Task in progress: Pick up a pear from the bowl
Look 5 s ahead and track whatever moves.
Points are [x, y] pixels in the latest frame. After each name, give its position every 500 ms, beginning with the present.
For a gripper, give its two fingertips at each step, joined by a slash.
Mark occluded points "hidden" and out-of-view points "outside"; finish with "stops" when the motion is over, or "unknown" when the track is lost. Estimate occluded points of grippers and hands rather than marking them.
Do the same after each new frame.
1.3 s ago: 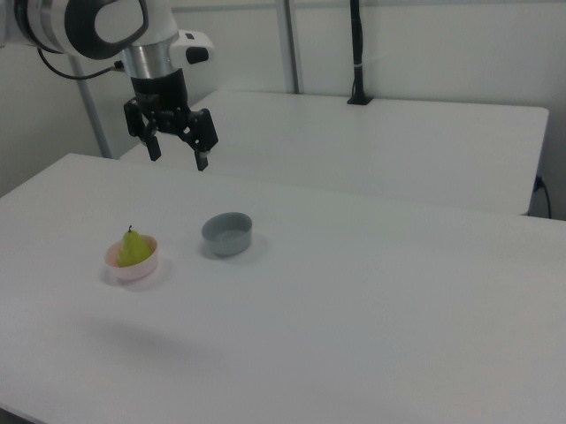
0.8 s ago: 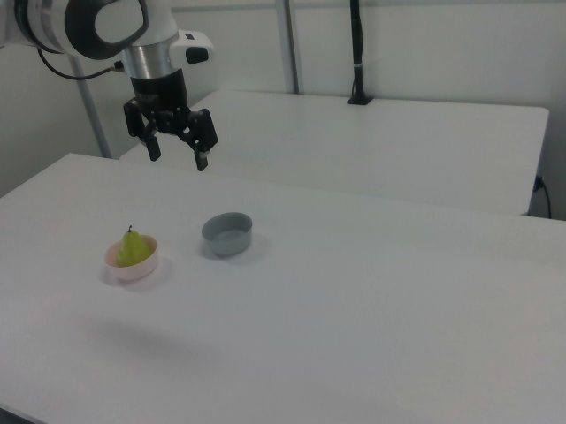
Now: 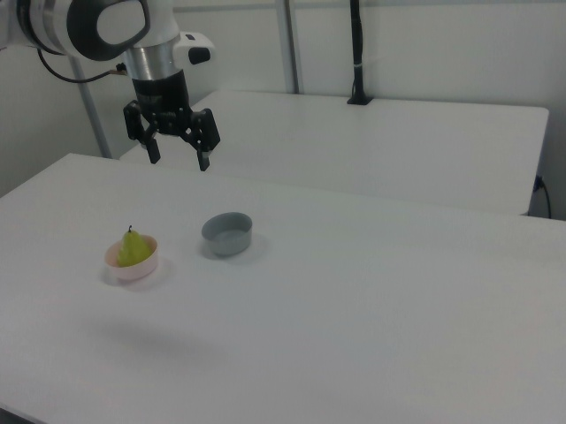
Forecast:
green pear: [134, 251] [134, 251] [134, 251] [134, 251] [134, 251] [133, 251] [133, 251] [133, 247] [135, 213] [148, 188] [189, 189]
gripper: [204, 168]/[159, 162] [206, 169]/[157, 169] [191, 186]/[142, 187] [163, 195]/[116, 194] [139, 215]/[98, 211] [144, 239]/[108, 235] [148, 252]/[117, 248] [143, 251]/[122, 249] [140, 218]/[118, 216] [151, 176]/[128, 172] [188, 167]/[162, 164]

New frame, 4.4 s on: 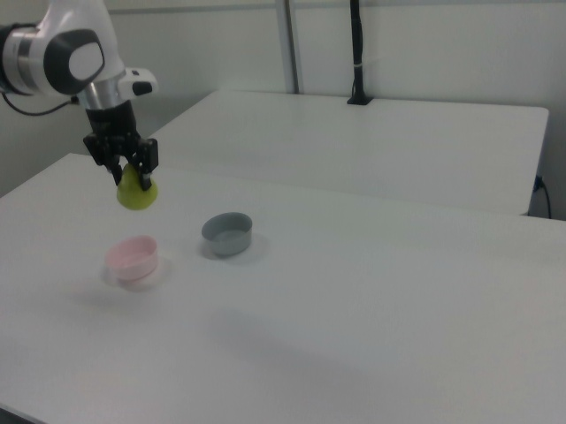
green pear: [136, 188] [177, 189] [218, 189] [258, 204] [296, 243] [330, 279] [332, 289] [333, 298] stops
gripper: [147, 187]/[124, 184] [174, 165]/[149, 162] [225, 173]/[196, 170] [280, 201]/[253, 197] [319, 246]/[291, 242] [345, 282]/[318, 277] [345, 299]/[319, 294] [353, 296]/[313, 289] [348, 262]/[305, 254] [281, 211]/[239, 199] [212, 179]/[171, 167]

